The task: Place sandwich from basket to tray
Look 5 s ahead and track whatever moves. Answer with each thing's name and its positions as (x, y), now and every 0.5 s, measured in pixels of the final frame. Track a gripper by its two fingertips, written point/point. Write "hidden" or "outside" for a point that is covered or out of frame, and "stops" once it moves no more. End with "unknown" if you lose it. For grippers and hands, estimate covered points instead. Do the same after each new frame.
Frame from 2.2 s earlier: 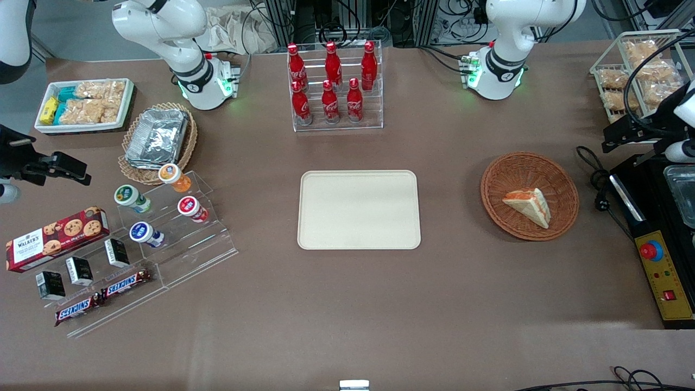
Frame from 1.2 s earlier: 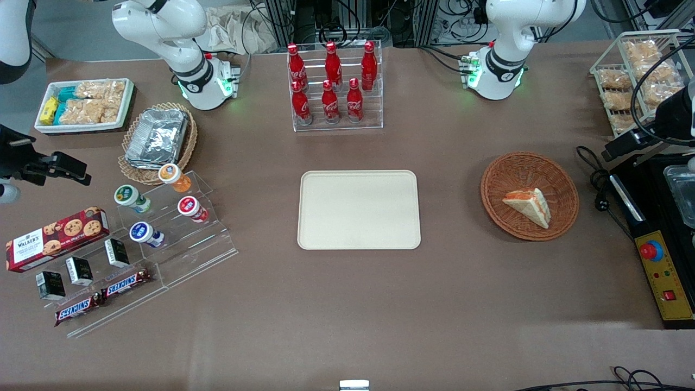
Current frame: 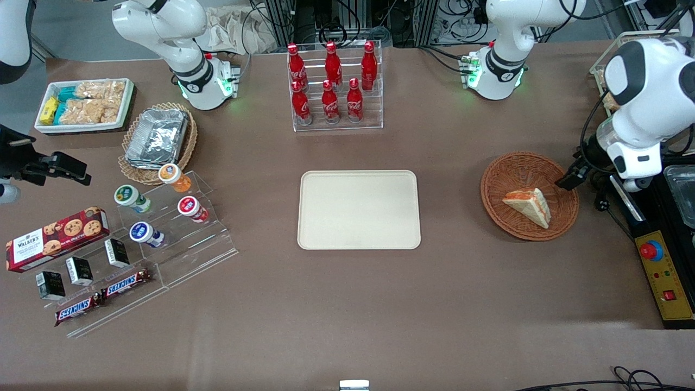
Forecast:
triangular sandwich: (529, 205) (529, 205) (529, 205) (529, 205) (531, 204) (536, 202) (540, 200) (565, 182) (596, 160) (572, 151) (500, 163)
gripper: (560, 185)/(575, 160) (545, 205)/(557, 180) (530, 212)/(541, 188) (525, 210)/(535, 188) (525, 208)/(530, 196) (526, 207)/(530, 198) (535, 200)/(538, 194) (561, 177)/(567, 171) (601, 150)/(609, 145) (563, 136)/(574, 132) (491, 141)/(502, 140)

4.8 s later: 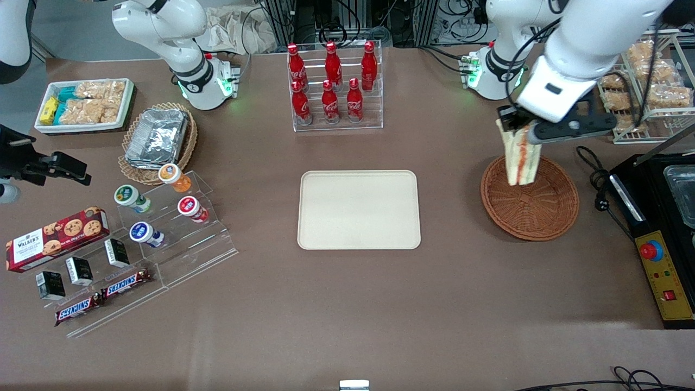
triangular sandwich: (520, 152) (455, 186) (429, 202) (414, 211) (402, 219) stops
gripper: (512, 134)/(523, 133) (446, 163)/(456, 163) (409, 185)/(418, 185) (397, 204)/(405, 204) (396, 208)/(403, 208) (389, 208)/(411, 207) (386, 208)/(414, 206) (385, 212)/(414, 210) (391, 208)/(423, 202) (445, 192)/(481, 176) (540, 153)/(581, 141)

